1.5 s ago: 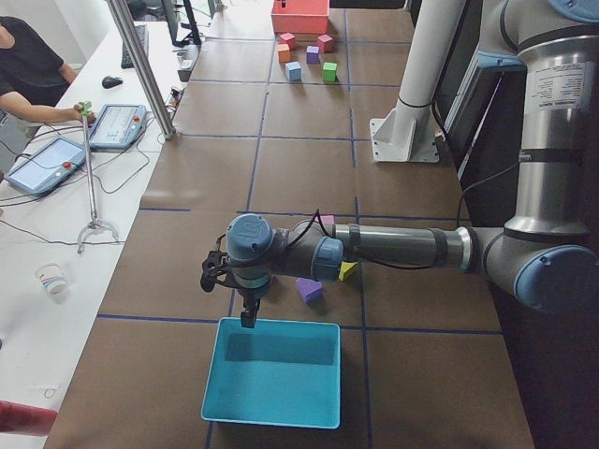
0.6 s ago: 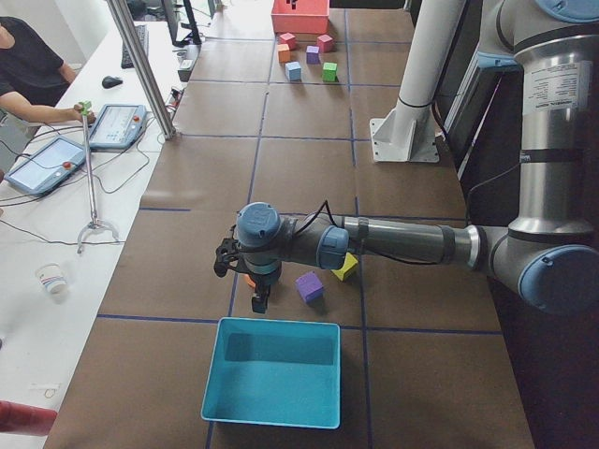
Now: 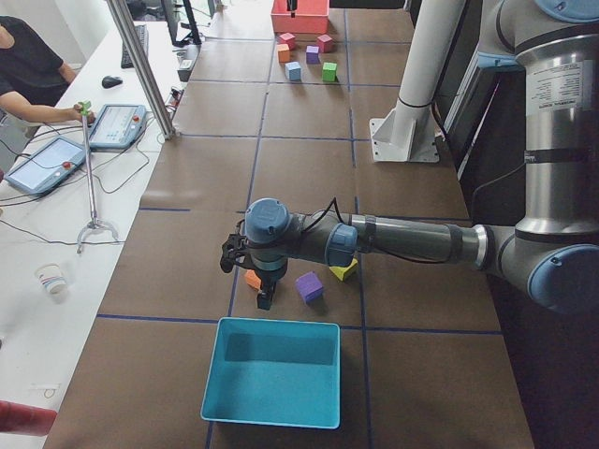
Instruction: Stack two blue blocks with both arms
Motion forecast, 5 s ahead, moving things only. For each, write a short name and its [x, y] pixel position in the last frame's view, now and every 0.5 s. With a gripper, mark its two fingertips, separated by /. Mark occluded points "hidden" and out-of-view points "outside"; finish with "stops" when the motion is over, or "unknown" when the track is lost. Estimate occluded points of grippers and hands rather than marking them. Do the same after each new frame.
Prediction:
light blue block: [293, 71] [293, 71] [293, 71] [293, 71] [292, 70] [290, 70] [286, 83] [280, 112] [279, 126] [282, 129] [285, 132]
robot's right gripper: [290, 24]/[287, 18] [284, 51]/[281, 44] [288, 65]/[283, 58] [294, 73]/[288, 64] [297, 76]/[292, 67] [297, 73]/[293, 68] [288, 97]/[288, 90] [280, 127]/[282, 120] [280, 134]/[282, 126] [286, 138]/[288, 130] [288, 140]/[290, 131]

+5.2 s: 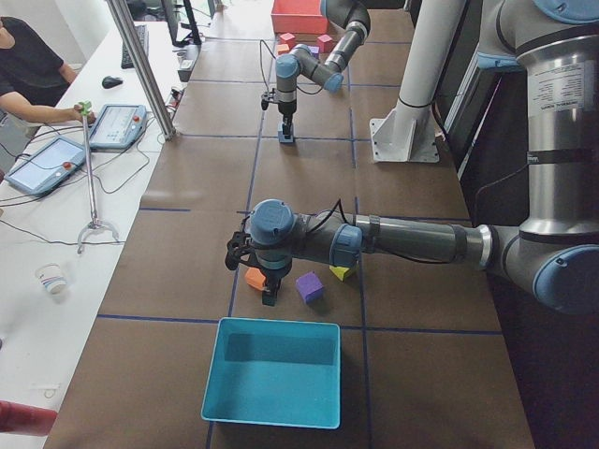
light blue block: hidden hidden hidden hidden [261, 235] [261, 235] [261, 235] [261, 235] [263, 217] [266, 184] [269, 153]
robot's left gripper: [274, 299]/[281, 267] [273, 295]/[281, 263] [261, 257]/[275, 231] [258, 241]/[272, 219] [254, 237]/[270, 218] [255, 242]/[272, 223] [257, 243]/[273, 225] [258, 244]/[274, 227] [262, 243]/[275, 229] [260, 210]/[267, 200] [275, 161]/[278, 152]
robot's right gripper: [288, 140]/[290, 131] [284, 121]/[287, 110] [282, 78]/[286, 70] [278, 59]/[280, 51] [278, 58]/[280, 50] [278, 59]/[280, 51] [277, 61]/[280, 52] [276, 63]/[278, 55] [275, 63]/[277, 55] [275, 63]/[277, 54] [273, 58]/[276, 49]

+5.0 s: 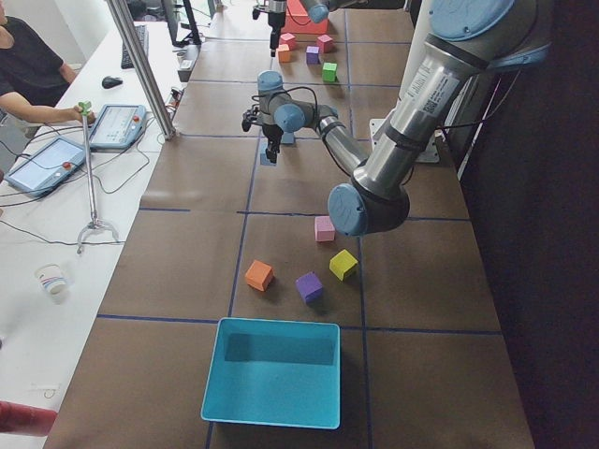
light blue block: [269, 154] [276, 142] [284, 129] [287, 123] stops
robot's left gripper: [273, 164]/[276, 155] [289, 134]/[290, 126] [291, 130]/[292, 122] [294, 128]/[295, 120] [293, 127]/[295, 120] [293, 128]/[295, 120] [294, 129]/[296, 121] [293, 128]/[295, 121] [292, 129]/[295, 121] [290, 121]/[295, 106] [288, 102]/[293, 85]

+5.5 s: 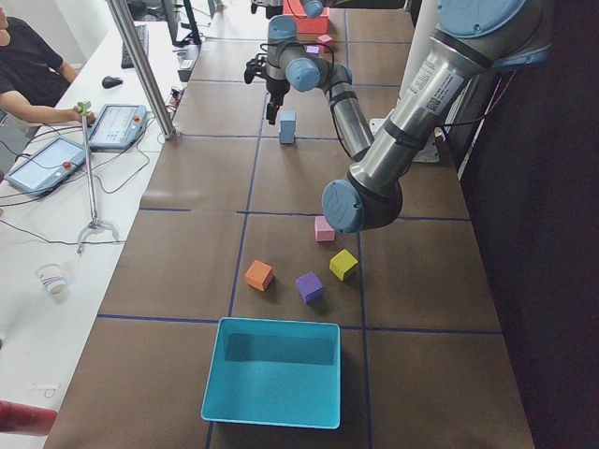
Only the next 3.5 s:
robot's left gripper: [272, 124]/[279, 106] [256, 177]/[270, 158] [245, 232]/[261, 209] [247, 262]/[258, 234] [250, 273]/[259, 244] [247, 292]/[254, 261] [248, 301]/[256, 270] [248, 299]/[256, 267]
robot's right gripper: [272, 50]/[273, 41] [266, 27]/[268, 19] [275, 15]/[275, 8] [281, 13]/[280, 6] [281, 13]/[281, 6] [285, 10]/[285, 2] stops

